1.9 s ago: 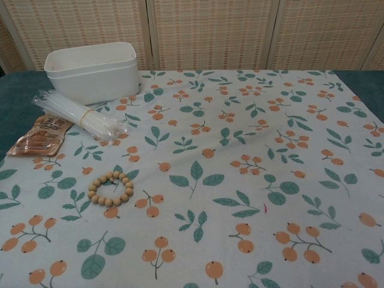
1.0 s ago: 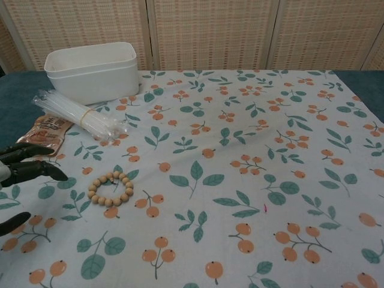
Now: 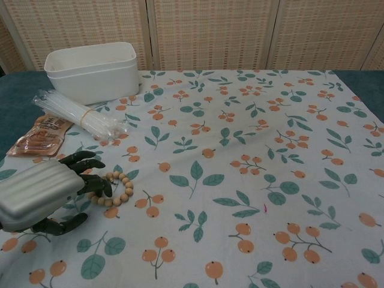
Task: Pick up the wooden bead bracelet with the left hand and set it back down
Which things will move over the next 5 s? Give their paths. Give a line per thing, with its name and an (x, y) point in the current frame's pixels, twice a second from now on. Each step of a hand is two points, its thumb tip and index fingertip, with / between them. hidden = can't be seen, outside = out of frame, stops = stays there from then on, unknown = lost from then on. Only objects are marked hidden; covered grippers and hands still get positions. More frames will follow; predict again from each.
wooden bead bracelet: (110, 188) (109, 190) (106, 191) (96, 193) (90, 189) (83, 180) (77, 149) (57, 97) (31, 71) (28, 76) (19, 78)
five-fingered robot hand: (86, 215)/(110, 196) (89, 214)/(106, 200) (90, 205)/(98, 199) (88, 206)/(95, 199) (85, 197)/(90, 192) (83, 182)/(87, 179) (81, 142)/(80, 141) (58, 82)/(52, 86) (26, 54)/(30, 57) (15, 58)/(27, 58) (5, 58)/(11, 59)

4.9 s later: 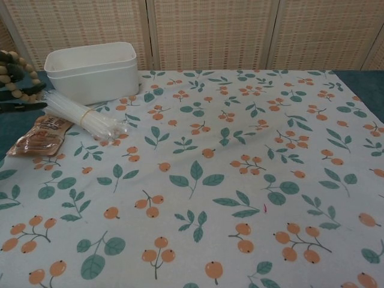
wooden bead bracelet: (19, 76) (18, 83) (21, 87) (24, 90) (25, 91) (26, 95) (27, 97) (30, 100) (29, 104) (30, 107) (34, 109)
five-fingered robot hand: (5, 57)/(12, 58) (1, 61)/(6, 64) (2, 63)/(12, 69) (9, 73)/(20, 72) (13, 79)/(28, 73) (15, 70)/(35, 77) (20, 78)/(33, 82) (12, 68)/(30, 85) (14, 79)/(30, 88) (21, 91)/(36, 89) (24, 98)/(52, 92)

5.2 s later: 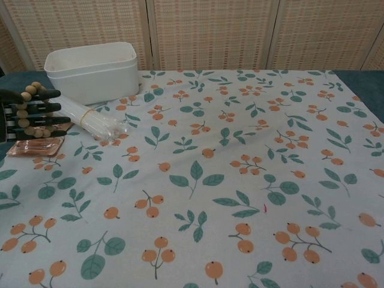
wooden bead bracelet: (36, 110) (41, 112) (39, 116) (38, 122) (40, 127) (39, 128) (43, 129) (44, 131) (44, 132) (45, 134) (46, 136)
five-fingered robot hand: (25, 100)/(59, 93) (31, 97)/(59, 96) (27, 88)/(46, 101) (28, 92)/(38, 108) (32, 103)/(41, 111) (38, 113)/(51, 113) (42, 120)/(62, 116) (43, 113)/(61, 118) (39, 107)/(56, 117) (37, 113)/(56, 119) (36, 127)/(65, 123)

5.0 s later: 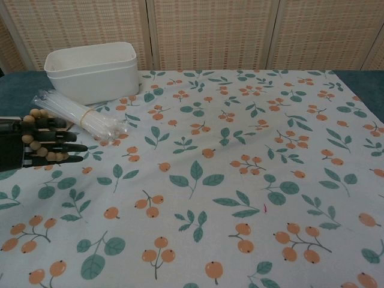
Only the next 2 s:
wooden bead bracelet: (46, 136) (52, 154) (77, 164) (94, 178) (94, 178)
five-fingered robot hand: (36, 127)/(65, 123) (53, 158)/(82, 173) (64, 189)/(83, 184) (43, 169)/(67, 157) (12, 161)/(40, 143)

